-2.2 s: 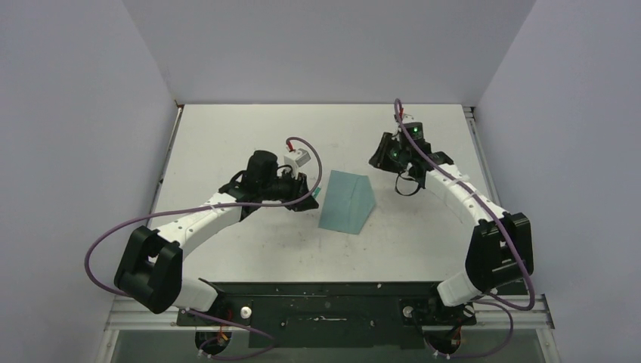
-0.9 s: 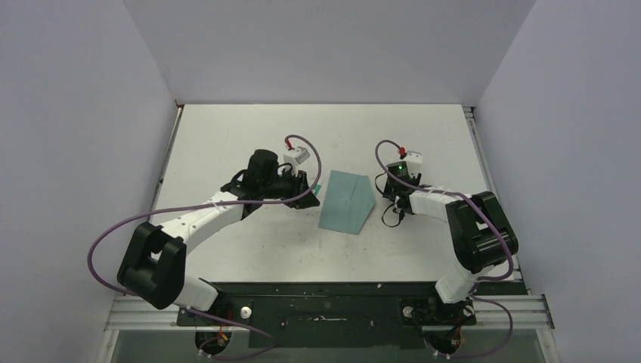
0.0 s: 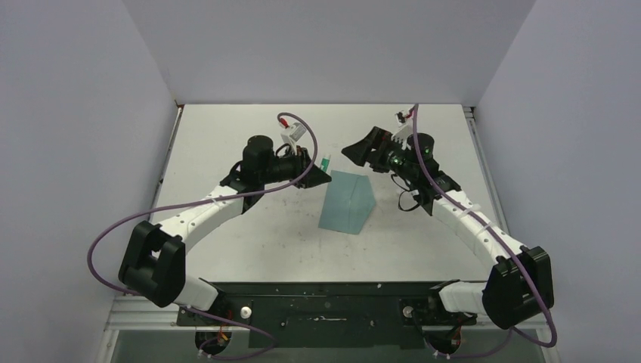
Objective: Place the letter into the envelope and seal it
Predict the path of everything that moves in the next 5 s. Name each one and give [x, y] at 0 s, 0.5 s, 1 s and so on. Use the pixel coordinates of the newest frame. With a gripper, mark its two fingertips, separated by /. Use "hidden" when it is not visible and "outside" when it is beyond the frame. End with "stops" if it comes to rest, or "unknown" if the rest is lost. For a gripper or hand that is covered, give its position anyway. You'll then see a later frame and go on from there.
green and white glue stick: [324, 165] [327, 165] [328, 165] [324, 166] [321, 165] [316, 158] [312, 150] [309, 145] [309, 155] [309, 159] [301, 141]
robot's left gripper: [327, 176]/[330, 177] [332, 173]/[335, 174] [318, 164]/[322, 163] [321, 166]/[323, 165] [325, 169]/[326, 168] [318, 155]/[320, 153] [316, 155]/[318, 152] [315, 153]/[317, 149] [310, 154]/[314, 145] [310, 155]/[312, 152] [311, 138]/[313, 136]
robot's right gripper: [343, 150]/[362, 155] [324, 155]/[329, 157] [325, 155]/[328, 156] [320, 154]/[322, 155] [314, 155]/[319, 157] [310, 169]/[327, 164] [308, 163]/[326, 158] [309, 158]/[315, 155] [307, 163]/[312, 160] [306, 166]/[311, 163] [318, 150]/[317, 152]

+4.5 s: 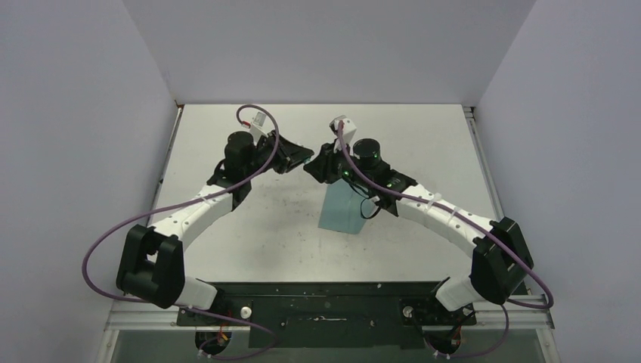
green and white glue stick: [309, 159] [300, 139] [297, 130] [296, 129] [295, 128] [295, 126] [296, 126] [293, 129] [292, 132] [294, 138] [295, 140]
robot's left gripper: [310, 155]/[312, 152] [310, 136]/[312, 134] [304, 126]/[306, 124] [302, 126]/[304, 124] [302, 125]/[304, 123] [300, 122]/[302, 120] [309, 125]/[310, 125] [300, 123]/[302, 123] [301, 129]/[303, 128] [303, 133]/[304, 133] [303, 138]/[305, 138]
robot's right gripper: [306, 165]/[311, 163] [319, 148]/[319, 150] [297, 141]/[313, 135] [299, 149]/[313, 139] [294, 144]/[312, 131] [295, 135]/[300, 132] [309, 136]/[307, 138] [306, 147]/[322, 132] [301, 155]/[316, 138] [298, 153]/[316, 133] [296, 151]/[310, 135]

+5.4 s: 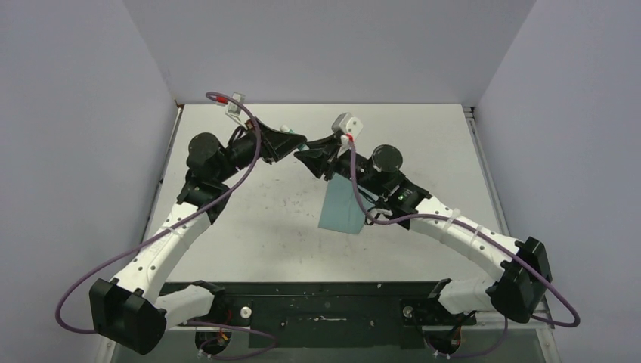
robot's right gripper: [297, 149]/[302, 143] [299, 147]/[297, 147] [291, 148]/[303, 133] [297, 148]/[306, 138] [299, 146]/[305, 139] [301, 143]/[306, 138] [308, 143]/[306, 145] [302, 156]/[319, 130] [292, 156]/[306, 139] [294, 152]/[305, 141] [300, 148]/[306, 141]

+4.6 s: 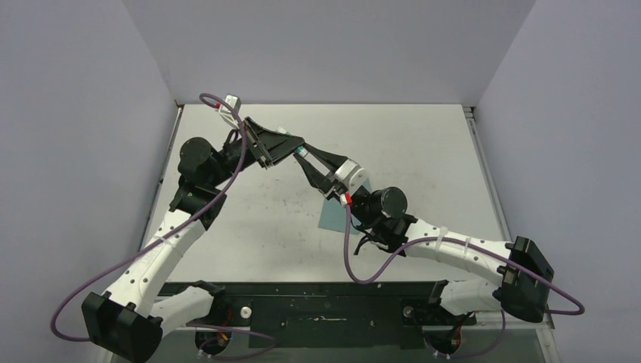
green and white glue stick: [293, 142] [305, 139] [327, 134] [322, 149] [320, 156] [319, 157] [321, 152] [320, 153] [320, 155] [328, 152] hidden
robot's left gripper: [303, 140]/[303, 138] [297, 143]/[297, 134] [305, 149]/[304, 135] [314, 152]/[313, 144] [317, 157]/[317, 150] [316, 155]/[316, 152] [318, 150]/[317, 146] [317, 152]/[316, 148] [317, 154]/[316, 150] [318, 159]/[314, 146] [316, 179]/[320, 173]
robot's right gripper: [296, 150]/[303, 143] [311, 140]/[318, 133] [332, 144]/[336, 137] [326, 154]/[329, 147] [326, 159]/[327, 152] [323, 165]/[329, 141] [304, 170]/[314, 144] [310, 159]/[315, 146] [309, 158]/[313, 147] [309, 156]/[313, 148] [350, 158]/[356, 156]

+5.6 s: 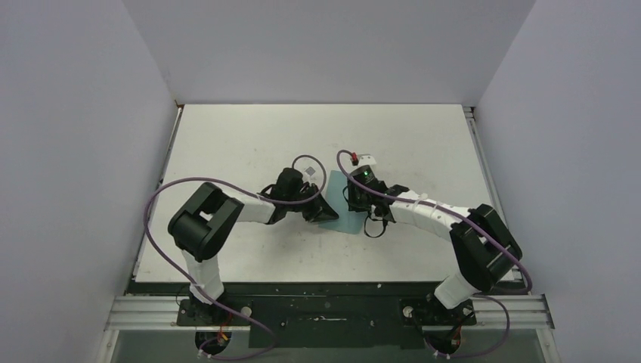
robot's right gripper: [350, 203]/[356, 202] [341, 202]/[348, 201] [342, 191]/[349, 190] [338, 204]/[345, 203] [344, 193]/[350, 192] [342, 200]/[348, 198] [339, 197]/[346, 195] [344, 190]/[350, 189] [341, 202]/[347, 200] [344, 189]/[350, 187] [366, 184]/[372, 185]

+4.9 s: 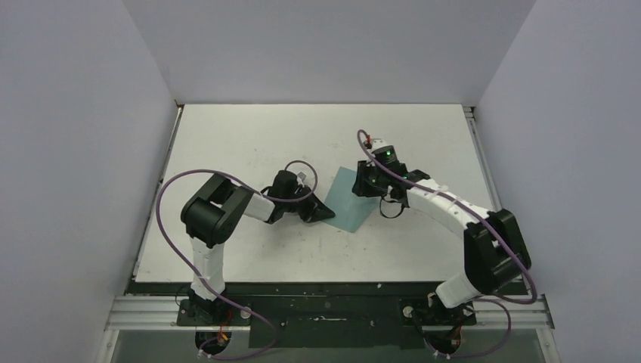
teal envelope: [351, 200] [347, 201] [347, 201] [347, 201] [347, 201] [344, 200] [340, 200] [335, 199] [333, 199] stops
green and white glue stick: hidden [403, 208] [395, 206] [395, 202] stops
robot's left gripper: [332, 215]/[333, 214] [329, 212]/[333, 208] [325, 207]/[332, 200] [322, 207]/[330, 201] [329, 195]/[332, 193] [330, 214]/[331, 214] [330, 215]/[331, 214] [330, 216]/[331, 215] [318, 201]/[319, 200] [333, 170]/[334, 170] [330, 185]/[331, 185]
robot's right gripper: [355, 190]/[361, 189] [398, 205]/[403, 208] [391, 201]/[394, 205] [391, 190]/[400, 205] [406, 200]/[414, 207] [370, 219]/[375, 223] [355, 211]/[359, 213] [342, 201]/[348, 203] [336, 204]/[348, 202] stops

